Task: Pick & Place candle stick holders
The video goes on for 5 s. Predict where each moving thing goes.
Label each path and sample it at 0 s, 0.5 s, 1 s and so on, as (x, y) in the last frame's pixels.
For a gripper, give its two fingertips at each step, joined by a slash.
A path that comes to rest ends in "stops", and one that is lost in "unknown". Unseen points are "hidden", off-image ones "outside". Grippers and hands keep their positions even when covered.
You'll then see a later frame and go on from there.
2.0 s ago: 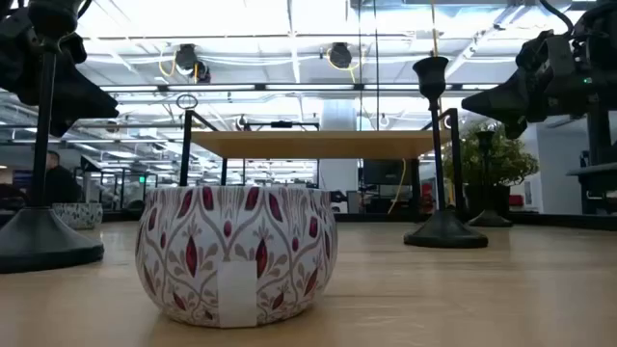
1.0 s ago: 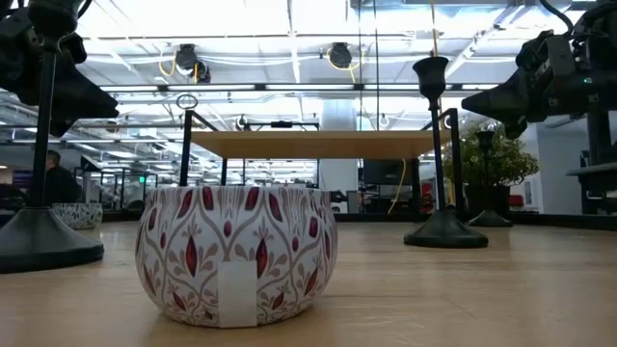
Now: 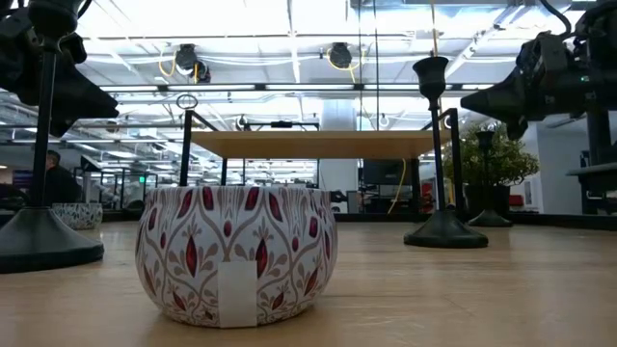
robot's left gripper: (119, 114)/(117, 105) (138, 72)/(138, 62) (148, 72)/(153, 64) (71, 117)/(80, 119) (69, 127)/(77, 129) (69, 164)/(78, 165) (74, 179)/(83, 179) (62, 182)/(93, 184) (71, 195)/(102, 198) (42, 216)/(78, 221) (46, 217)/(81, 221)

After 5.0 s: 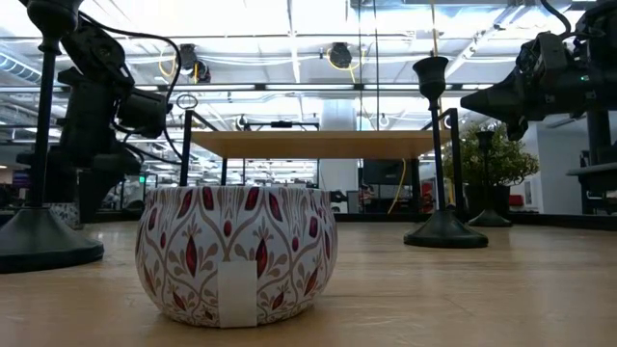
small patterned bowl-shaped candle holder: (72, 216) (67, 216) (64, 216) (63, 212) (71, 177) (92, 114) (150, 69) (207, 75) (237, 99) (244, 122) (240, 134)
robot's left gripper: (46, 217)/(81, 221) (39, 228)/(78, 233) (36, 229)/(73, 235) (43, 222)/(80, 227) (56, 186)/(92, 191) (72, 117)/(106, 118) (140, 73)/(171, 65) (205, 89)/(230, 83) (234, 114)/(257, 112) (233, 131)/(256, 132) (227, 144)/(250, 146)

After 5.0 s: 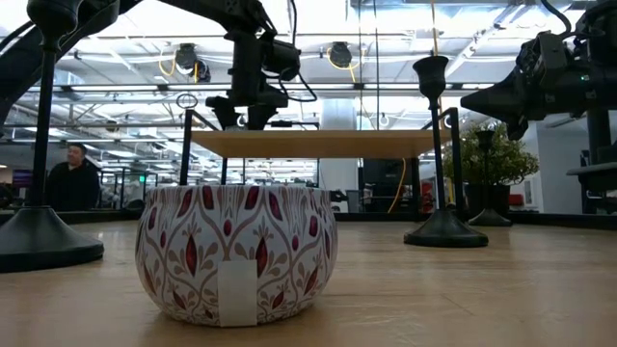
robot's left gripper: (227, 144)/(250, 145) (230, 145)/(252, 145) (226, 144)/(251, 145) (226, 144)/(251, 145) (223, 130)/(248, 129) (224, 56)/(249, 41) outside outside (176, 3)/outside (153, 37)/outside (134, 72)/(119, 25)
robot's right gripper: (463, 122)/(463, 122) (463, 122)/(463, 123) (463, 122)/(463, 123) (463, 122)/(463, 122) (463, 122)/(463, 122) (463, 122)/(463, 122) (463, 122)/(463, 122) (463, 121)/(463, 122) (463, 121)/(463, 122) (465, 81)/(464, 82) (467, 44)/(467, 44)

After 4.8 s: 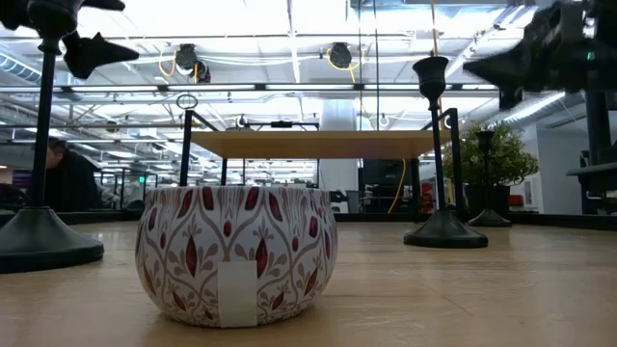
robot's left gripper: (140, 57)/(125, 9) (128, 90)/(114, 46) (129, 98)/(116, 57) stops
robot's right gripper: (467, 60)/(467, 61) (477, 24)/(477, 24) outside outside outside outside outside outside outside outside outside

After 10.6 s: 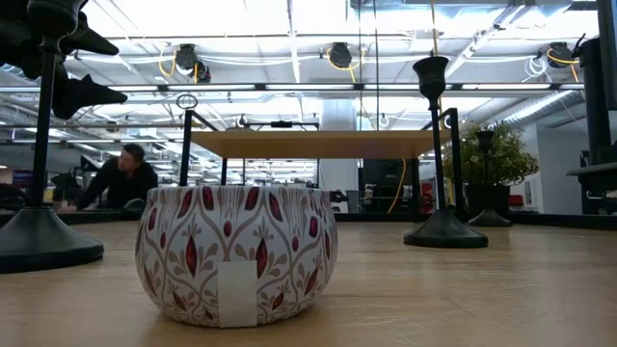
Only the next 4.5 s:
robot's left gripper: (128, 99)/(119, 53) (128, 99)/(119, 53) (128, 99)/(119, 53) (128, 99)/(119, 53) (128, 99)/(119, 53) (130, 100)/(123, 56) (132, 101)/(130, 61) stops

